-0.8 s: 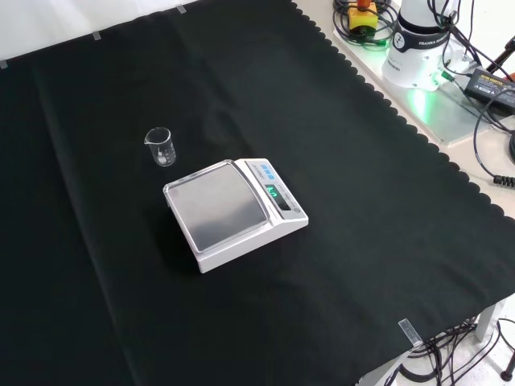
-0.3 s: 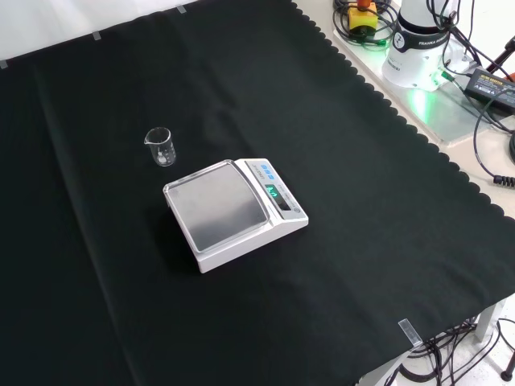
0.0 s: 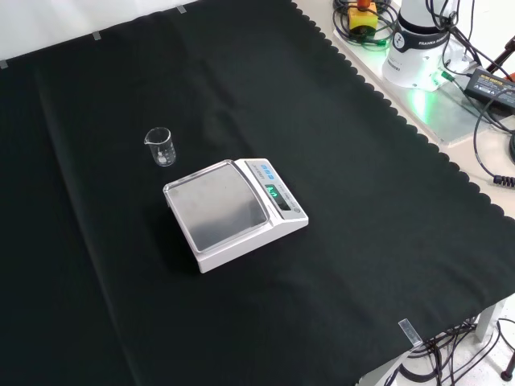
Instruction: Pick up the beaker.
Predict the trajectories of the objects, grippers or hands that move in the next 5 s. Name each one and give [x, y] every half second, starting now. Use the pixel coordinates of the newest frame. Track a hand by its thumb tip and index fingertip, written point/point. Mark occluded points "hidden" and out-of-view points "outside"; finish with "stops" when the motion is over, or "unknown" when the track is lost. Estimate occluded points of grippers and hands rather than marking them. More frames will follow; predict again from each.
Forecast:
white five-fingered robot hand: outside outside outside outside outside [166, 105]/[100, 90] [170, 117]/[105, 103] [173, 128]/[110, 115] [171, 139]/[111, 126] [170, 145]/[112, 133] [176, 151]/[117, 142]

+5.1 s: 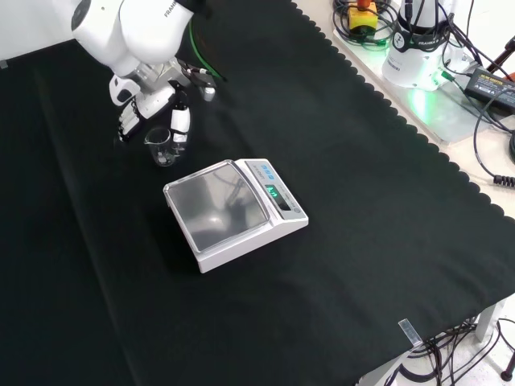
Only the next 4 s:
small clear glass beaker: [161, 147] [161, 147] [161, 147] [162, 147] [160, 149] [157, 151] [155, 147] [152, 131] [149, 119]
white five-fingered robot hand: [177, 153]/[117, 144] [183, 156]/[127, 152] [182, 150]/[134, 150] [183, 145]/[141, 150] [181, 148]/[139, 151] [178, 151]/[138, 153] [175, 147]/[135, 147] [172, 132]/[132, 131] [170, 120]/[129, 118]

